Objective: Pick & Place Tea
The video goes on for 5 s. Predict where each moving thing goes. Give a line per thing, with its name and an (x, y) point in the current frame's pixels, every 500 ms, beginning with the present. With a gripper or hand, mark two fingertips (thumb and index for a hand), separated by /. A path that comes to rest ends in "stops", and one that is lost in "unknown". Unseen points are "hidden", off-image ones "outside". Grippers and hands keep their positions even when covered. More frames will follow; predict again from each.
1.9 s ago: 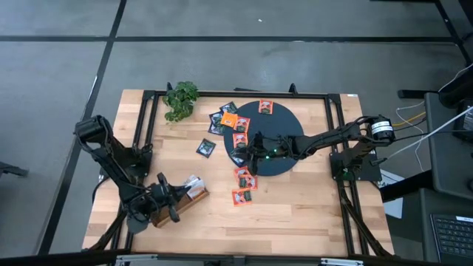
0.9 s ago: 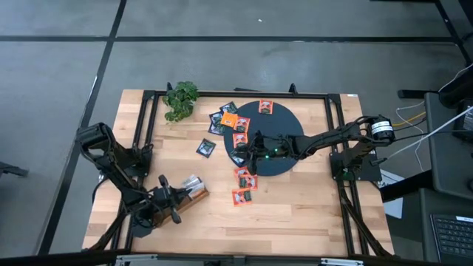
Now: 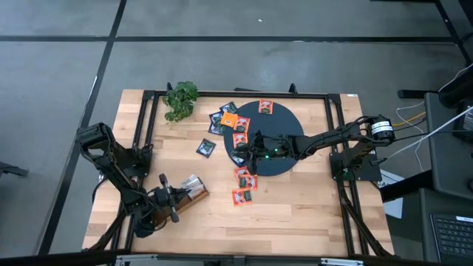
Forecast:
robot's left gripper: (192, 190)/(192, 190) (192, 191)/(192, 191) (192, 189)/(193, 193) (190, 184)/(191, 190) (196, 182)/(196, 186) (196, 185)/(196, 185) (193, 192)/(193, 194) (193, 191)/(194, 195) (191, 191)/(192, 194) (190, 193)/(191, 196) (183, 198)/(184, 202)

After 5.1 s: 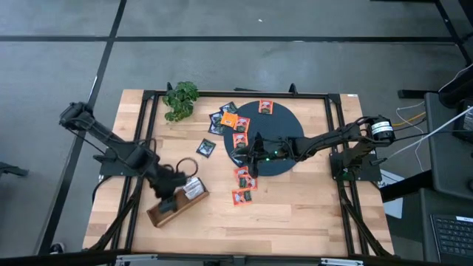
white tea bag: (191, 183) (191, 183) (191, 183) (199, 177) (213, 171) (217, 170) stops
wooden organizer box: (178, 207) (178, 207) (178, 207) (185, 198) (196, 185) (200, 182) stops
human hand: outside outside (41, 185)/(48, 193) (59, 122)/(65, 127) (79, 103)/(82, 110) (123, 73)/(125, 80) (173, 37)/(173, 43) (211, 22)/(208, 27) (239, 18)/(234, 22) outside outside
robot's left gripper: (176, 207)/(176, 211) (162, 210)/(162, 211) (164, 209)/(164, 209) (174, 196)/(174, 196) (187, 180)/(187, 180) (191, 178)/(191, 178) (200, 171)/(200, 171) (215, 186)/(215, 186) (233, 199)/(233, 199) stops
robot's right gripper: (234, 158)/(235, 153) (234, 158)/(235, 153) (238, 157)/(238, 152) (240, 157)/(241, 153) (240, 157)/(241, 153) (242, 158)/(243, 154) (245, 168)/(245, 164) (250, 183)/(251, 179) (257, 195)/(258, 191) (259, 194)/(262, 190) (258, 195)/(262, 191)

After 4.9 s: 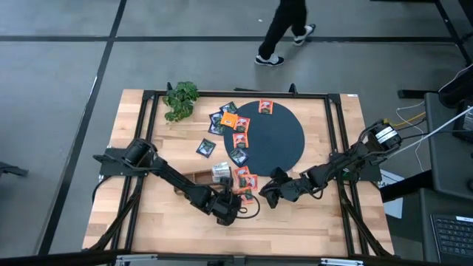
orange tea bag: (243, 196) (243, 194) (242, 194) (242, 194) (240, 197) (237, 199) (234, 199) (234, 198) (234, 197) (234, 195) (235, 193)
robot's right gripper: (259, 194)/(262, 190) (253, 201)/(256, 196) (248, 201)/(251, 196) (249, 196)/(249, 196) (249, 198)/(249, 197) (248, 203)/(248, 203) (241, 199)/(241, 199) (238, 197)/(238, 197) stops

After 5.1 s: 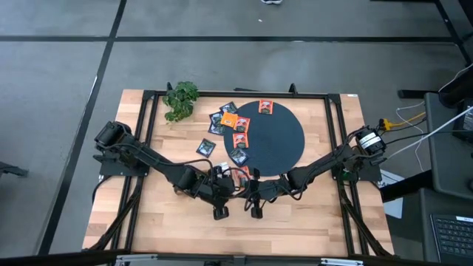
orange tea bag: (235, 193) (235, 193) (225, 191) (208, 185) (205, 180) (204, 178) (204, 177) stops
robot's left gripper: (232, 193)/(233, 195) (232, 195)/(232, 195) (225, 191)/(225, 191) (209, 179)/(209, 179) (203, 172)/(203, 172) (198, 169)/(198, 169) (200, 170)/(200, 170) (202, 170)/(202, 170) (201, 170)/(202, 172) (210, 181)/(211, 185) (235, 190)/(235, 192)
robot's right gripper: (236, 196)/(236, 196) (236, 197)/(236, 196) (242, 201)/(242, 197) (252, 202)/(253, 199) (255, 195)/(255, 192) (254, 192)/(255, 189) (253, 188)/(254, 184) (253, 187)/(254, 184) (253, 187)/(254, 184) (258, 187)/(259, 184) (265, 186)/(267, 184)

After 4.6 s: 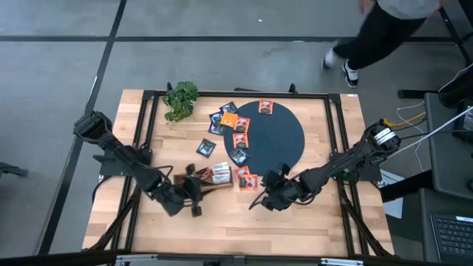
white tea bag: (220, 169) (219, 166) (217, 164) (215, 161) (213, 158) (211, 155) stops
wooden organizer box: (203, 181) (202, 179) (201, 177) (199, 176) (198, 174) stops
orange tea bag: (204, 176) (202, 173) (201, 171) (199, 169) (198, 168) stops
robot's left gripper: (216, 185)/(216, 189) (237, 191)/(237, 193) (234, 190)/(234, 190) (227, 174)/(227, 174) (236, 186)/(236, 186) (245, 188)/(245, 188) (245, 187)/(245, 187) (239, 193)/(239, 193) (241, 193)/(241, 193) (241, 194)/(241, 194) (231, 192)/(231, 192)
robot's right gripper: (261, 184)/(262, 181) (265, 188)/(266, 185) (264, 188)/(266, 185) (263, 186)/(264, 183) (262, 186)/(263, 183) (261, 186)/(263, 184) (261, 188)/(262, 186) (255, 198)/(259, 192) (248, 194)/(254, 188) (251, 190)/(252, 189) (251, 190)/(252, 190)

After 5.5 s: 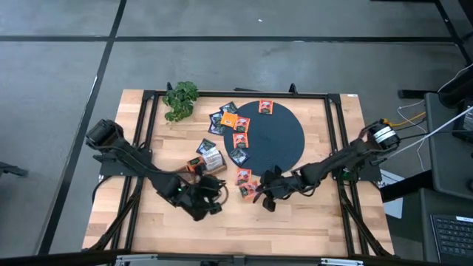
orange tea bag: (249, 189) (248, 173) (244, 169) (244, 167) (243, 165) (243, 167) (239, 167) (223, 164) (207, 160) (197, 159) (196, 160)
robot's left gripper: (226, 181)/(226, 182) (225, 172)/(226, 174) (233, 168)/(234, 173) (236, 165)/(237, 169) (236, 169)/(236, 170) (236, 170)/(236, 170) (233, 172)/(233, 172) (217, 179)/(217, 179) (194, 175)/(194, 175) (191, 166)/(191, 166) (194, 163)/(194, 163)
robot's right gripper: (256, 189)/(256, 189) (256, 175)/(256, 174) (250, 170)/(250, 169) (249, 169)/(249, 168) (248, 167)/(248, 166) (248, 168)/(248, 166) (253, 174)/(255, 168) (261, 178)/(263, 172) (261, 176)/(263, 171) stops

